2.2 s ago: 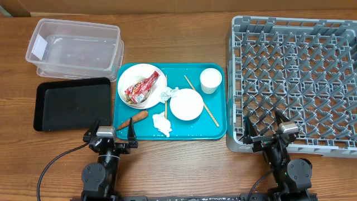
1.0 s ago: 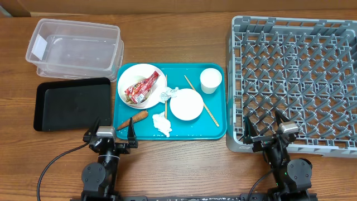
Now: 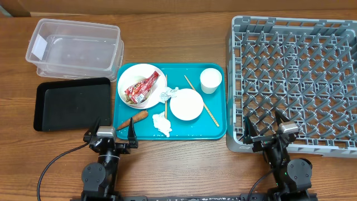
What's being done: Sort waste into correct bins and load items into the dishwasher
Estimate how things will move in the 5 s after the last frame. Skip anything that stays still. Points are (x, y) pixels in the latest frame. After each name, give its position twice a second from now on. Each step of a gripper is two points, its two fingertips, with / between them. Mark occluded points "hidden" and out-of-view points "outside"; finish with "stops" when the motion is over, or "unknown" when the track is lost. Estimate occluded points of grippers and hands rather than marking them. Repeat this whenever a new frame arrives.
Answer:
red snack wrapper: (142, 88) (142, 88) (142, 88) (142, 88) (142, 88) (143, 89) (144, 87) (126, 74) hidden hidden hidden
robot's left gripper: (101, 118)/(131, 119) (104, 121)/(133, 123) (100, 110)/(131, 110) (103, 93)/(134, 93) (130, 72)/(156, 78) (142, 79)/(159, 84) (151, 81)/(151, 81) (132, 51)/(132, 51) (83, 34)/(83, 34) (81, 41)/(97, 39) (148, 73)/(164, 75)
robot's right gripper: (247, 117)/(275, 111) (247, 120)/(275, 115) (252, 112)/(282, 109) (250, 109)/(281, 107) stops

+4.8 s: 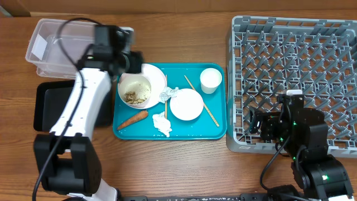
crumpled white napkin: (168, 94) (165, 83) (161, 71) (125, 38) (102, 49) hidden hidden (90, 60) stops
crumpled white napkin: (162, 124) (162, 124) (162, 124) (162, 124) (162, 124) (162, 124) (162, 124) (161, 125) (156, 116) (151, 101) hidden
robot's left gripper: (128, 60)/(143, 61) (161, 88)/(175, 90) (166, 91)/(166, 91) (119, 40)/(120, 39) (90, 39)/(98, 36) (112, 76)/(130, 73) (145, 115)/(163, 113) (154, 122)/(165, 121) (157, 125)/(157, 125) (122, 60)/(122, 60) (78, 50)/(83, 47)

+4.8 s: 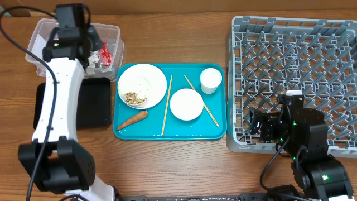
white bowl: (135, 90) (135, 90) (135, 90) (136, 90) (137, 90) (137, 91) (135, 92) (128, 93) (116, 91) (99, 98) (98, 93)
rice and peanut scraps: (134, 97) (134, 97) (134, 97) (135, 97) (137, 98) (136, 98) (134, 99) (127, 100) (115, 97) (97, 104) (96, 105)
robot's left gripper: (85, 42)/(85, 41) (73, 59)/(92, 51) (132, 71)/(148, 68) (149, 89)/(157, 88) (153, 92)/(155, 91) (153, 93)/(154, 92) (151, 94)/(151, 94) (147, 94)/(147, 94) (129, 88)/(130, 88) (112, 93)/(112, 93) (102, 92)/(102, 92)

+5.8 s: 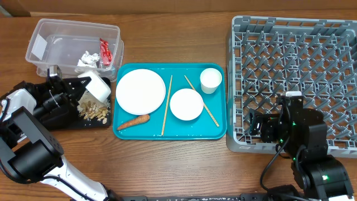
white bowl: (96, 85) (100, 88) (105, 90) (113, 87) (132, 86) (142, 89) stops
robot's left gripper: (91, 78)/(91, 78) (87, 77)/(87, 77) (89, 79)/(89, 79) (114, 82)/(114, 81) (150, 85)/(151, 85) (156, 93)/(156, 93) (152, 91)/(163, 91) (181, 52)/(195, 53) (202, 73)/(213, 74) (202, 78)/(202, 78) (184, 58)/(184, 58)
robot's right gripper: (250, 111)/(281, 109) (250, 111)/(281, 109) (250, 112)/(281, 109) (250, 111)/(281, 109) (250, 111)/(281, 109) (250, 112)/(281, 109) (250, 112)/(281, 109) (250, 112)/(281, 109) (250, 112)/(281, 110) (250, 112)/(281, 110) (258, 89)/(289, 91)

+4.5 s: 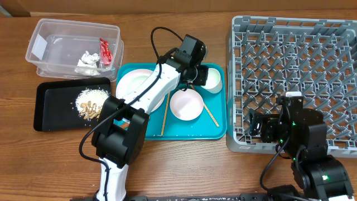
white cup: (211, 80) (210, 74) (209, 68) (212, 66) (216, 69) (215, 72) (245, 76) (297, 77) (341, 112) (343, 119) (342, 119)
robot's left gripper: (202, 78)/(202, 78) (184, 58)/(184, 58) (198, 63)/(198, 63) (209, 69)/(209, 69) (210, 70)/(210, 70) (209, 72)/(211, 68) (183, 89)/(189, 84) (129, 94)/(138, 92) (113, 91)/(123, 89) stops
robot's right gripper: (250, 112)/(281, 110) (258, 89)/(289, 91) (209, 87)/(224, 71) (208, 85)/(221, 64) (211, 79)/(221, 64) (210, 82)/(219, 69) (220, 85)/(233, 80) (294, 80)/(312, 87) (345, 104)/outside (343, 110)/outside (337, 86)/(355, 110)

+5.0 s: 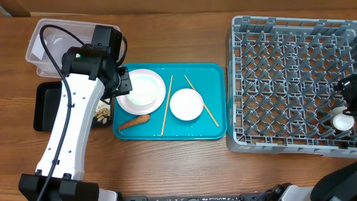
robot's left gripper: (112, 92)/(123, 90) (112, 92)/(123, 90) (112, 93)/(123, 90) (112, 93)/(123, 90) (112, 93)/(123, 90) (112, 93)/(123, 91) (112, 94)/(123, 91) (110, 94)/(124, 91) (104, 96)/(129, 90) (89, 102)/(116, 92) (78, 107)/(106, 91)
robot's right gripper: (337, 86)/(355, 110) (346, 106)/(349, 110) (345, 115)/(347, 117) (351, 115)/(352, 117) (350, 114)/(353, 118) (350, 119)/(353, 124) outside outside (256, 68)/(270, 71) (189, 95)/(213, 86) (196, 103)/(208, 101)

